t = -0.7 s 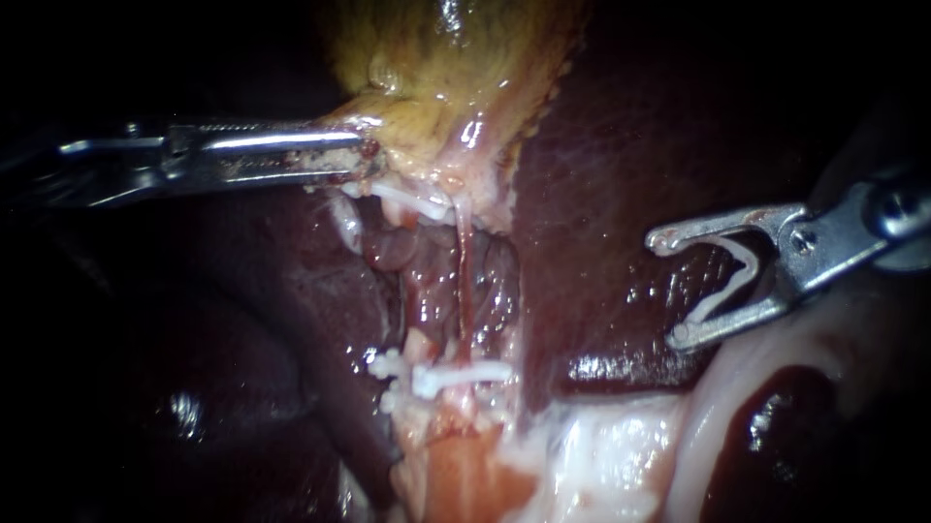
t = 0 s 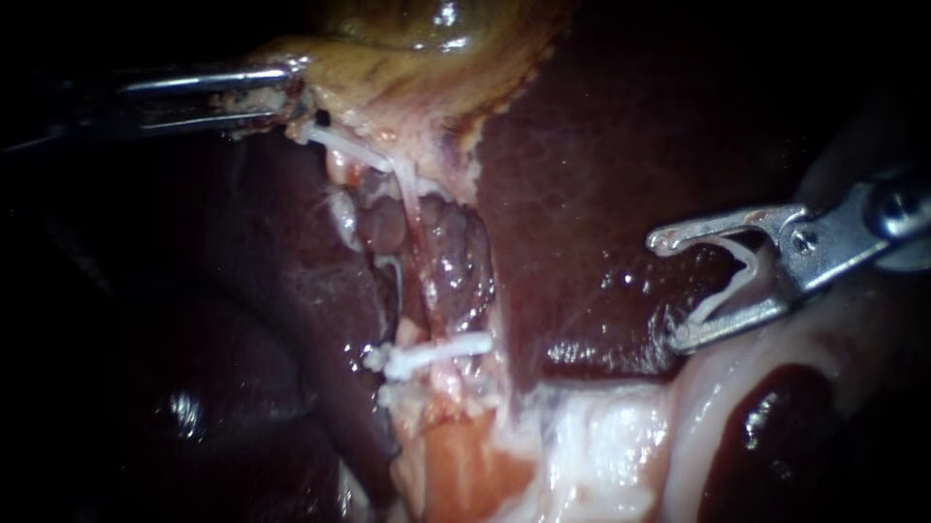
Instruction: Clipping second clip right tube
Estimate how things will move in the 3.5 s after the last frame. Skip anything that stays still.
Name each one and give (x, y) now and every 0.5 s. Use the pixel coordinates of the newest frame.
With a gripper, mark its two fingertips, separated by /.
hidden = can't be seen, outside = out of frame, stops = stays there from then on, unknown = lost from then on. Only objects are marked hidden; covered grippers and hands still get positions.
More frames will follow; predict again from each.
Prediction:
white open surgical clip: (719, 276) (673, 278) (607, 285) (512, 305) (450, 323) (425, 348) (414, 365) (413, 360)
thin red tube: (423, 260) (422, 259) (420, 259) (420, 259) (419, 259) (412, 263) (403, 270) (403, 270)
right gripper: (652, 241)/(675, 343) (610, 244)/(618, 339) (553, 253)/(543, 339) (474, 273)/(440, 354) (414, 292)/(379, 370) (375, 319)/(359, 398) (357, 341)/(345, 419) (355, 344)/(345, 410)

